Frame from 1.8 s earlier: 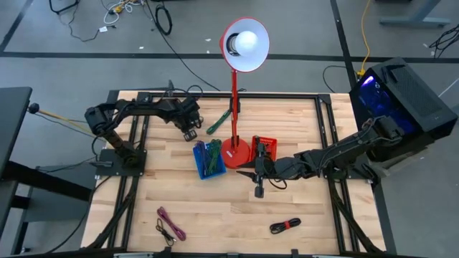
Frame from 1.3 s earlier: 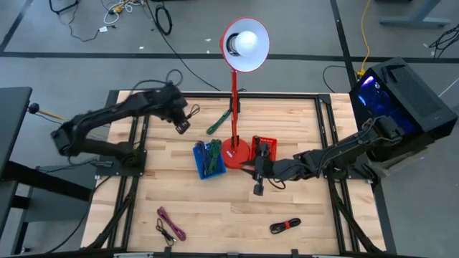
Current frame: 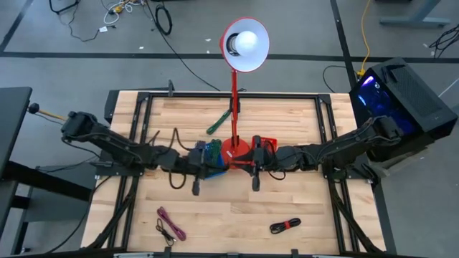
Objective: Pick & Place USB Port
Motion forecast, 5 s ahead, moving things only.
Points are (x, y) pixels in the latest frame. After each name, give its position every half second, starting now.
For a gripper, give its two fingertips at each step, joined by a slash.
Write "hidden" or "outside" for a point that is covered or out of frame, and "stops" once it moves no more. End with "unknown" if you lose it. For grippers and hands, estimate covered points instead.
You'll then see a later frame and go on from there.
thin black cable: (229, 166) (231, 163) (232, 160) (232, 160) (233, 159) (239, 154) (248, 153) (258, 153) (264, 153) stops
robot's left gripper: (225, 169)/(225, 170) (230, 160)/(230, 160) (229, 160)/(229, 160) (229, 161)/(229, 161) (229, 163)/(229, 163) (230, 162)/(231, 166) (226, 162)/(226, 166) stops
robot's right gripper: (232, 163)/(232, 159) (232, 165)/(232, 160) (232, 168)/(232, 163) (230, 164)/(231, 154) (229, 159)/(230, 150) (235, 152)/(235, 152) (256, 150)/(256, 150) (263, 153)/(264, 152) (261, 154)/(267, 148) (262, 175)/(263, 169) (271, 217)/(271, 213)

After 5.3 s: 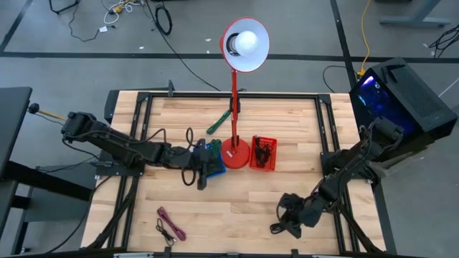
black cable with red strap: (285, 226) (285, 226) (285, 227) (277, 212) (272, 187) (268, 160) (263, 149) stops
robot's left gripper: (224, 164)/(224, 167) (223, 165)/(224, 169) (223, 165)/(224, 169) (223, 165)/(224, 169) (223, 165)/(224, 169) (223, 165)/(224, 169) (223, 165)/(224, 169) (223, 165)/(223, 169) (222, 166)/(222, 170) (190, 200)/(189, 203) (173, 211)/(172, 215)
robot's right gripper: (277, 225)/(278, 221) (290, 226)/(291, 221) (290, 226)/(291, 222) (284, 217)/(284, 217) (272, 188)/(272, 188) (269, 159)/(269, 159) (265, 152)/(265, 152) (263, 156)/(264, 155) (259, 156)/(264, 152) (264, 144)/(269, 138) (264, 143)/(269, 137)

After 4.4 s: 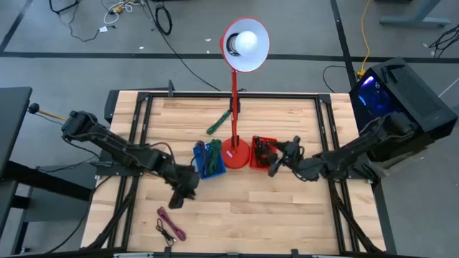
maroon cable: (171, 224) (171, 224) (171, 224) (171, 224) (170, 222) (180, 206) (197, 180) (202, 168) (206, 156) stops
robot's left gripper: (196, 196)/(195, 200) (175, 209)/(175, 213) (172, 219)/(171, 225) (169, 219)/(167, 226) (169, 219)/(169, 221) (178, 209)/(178, 209) (204, 171)/(204, 171) (204, 153)/(204, 153) (207, 153)/(207, 153) (208, 156)/(209, 157) (206, 154)/(210, 157)

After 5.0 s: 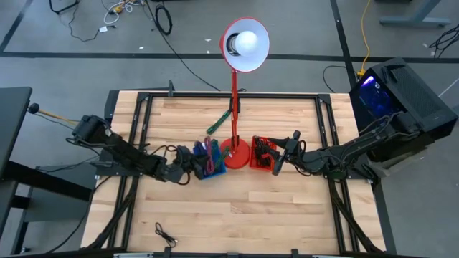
thin black cable: (166, 235) (166, 235) (166, 235) (166, 235) (166, 235) (166, 235) (178, 222) (212, 192) (233, 170) (245, 157) (254, 146)
robot's left gripper: (206, 154)/(210, 157) (208, 181)/(208, 186) (181, 214)/(180, 218) (169, 231)/(168, 236) (167, 234)/(166, 238) (167, 236)/(166, 240) (174, 226)/(174, 226) (211, 202)/(211, 202) (239, 158)/(239, 159) (253, 151)/(253, 152) (257, 145)/(257, 146)
robot's right gripper: (263, 145)/(268, 139) (264, 145)/(268, 139) (264, 145)/(268, 139) (263, 147)/(267, 140) (263, 147)/(266, 141) (263, 147)/(266, 141) (263, 147)/(266, 141) (263, 147)/(266, 141) (259, 153)/(261, 145) stops

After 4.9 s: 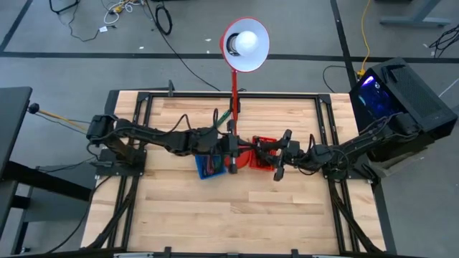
thin black cable: (254, 146) (256, 146) (257, 147) (259, 148) (262, 151) stops
robot's left gripper: (255, 145)/(255, 146) (259, 147)/(259, 148) (259, 144)/(259, 148) (247, 134)/(248, 138) (237, 131)/(238, 135) (234, 129)/(235, 133) (235, 130)/(235, 134) (222, 131)/(222, 134) (213, 117)/(213, 121) (223, 107)/(224, 109) (218, 115)/(219, 118)
robot's right gripper: (258, 151)/(260, 143) (259, 146)/(261, 139) (259, 145)/(260, 143) (263, 147)/(264, 146) (262, 155)/(263, 154) (262, 158)/(263, 156) (262, 151)/(268, 145) (266, 145)/(270, 140) stops

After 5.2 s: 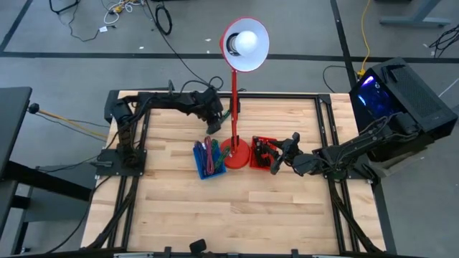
green cable: (219, 122) (219, 122) (220, 117) (220, 111) (213, 112) (202, 124) (203, 141) (205, 151) (209, 157) (213, 161) (214, 161)
robot's left gripper: (217, 119)/(218, 121) (216, 120)/(218, 125) (216, 126)/(217, 128) (216, 116)/(216, 117) (207, 112)/(208, 112) (199, 133)/(200, 133) (200, 149)/(201, 150) (208, 157)/(208, 158) (210, 161)/(211, 161) (210, 162)/(213, 165) (209, 157)/(211, 164)

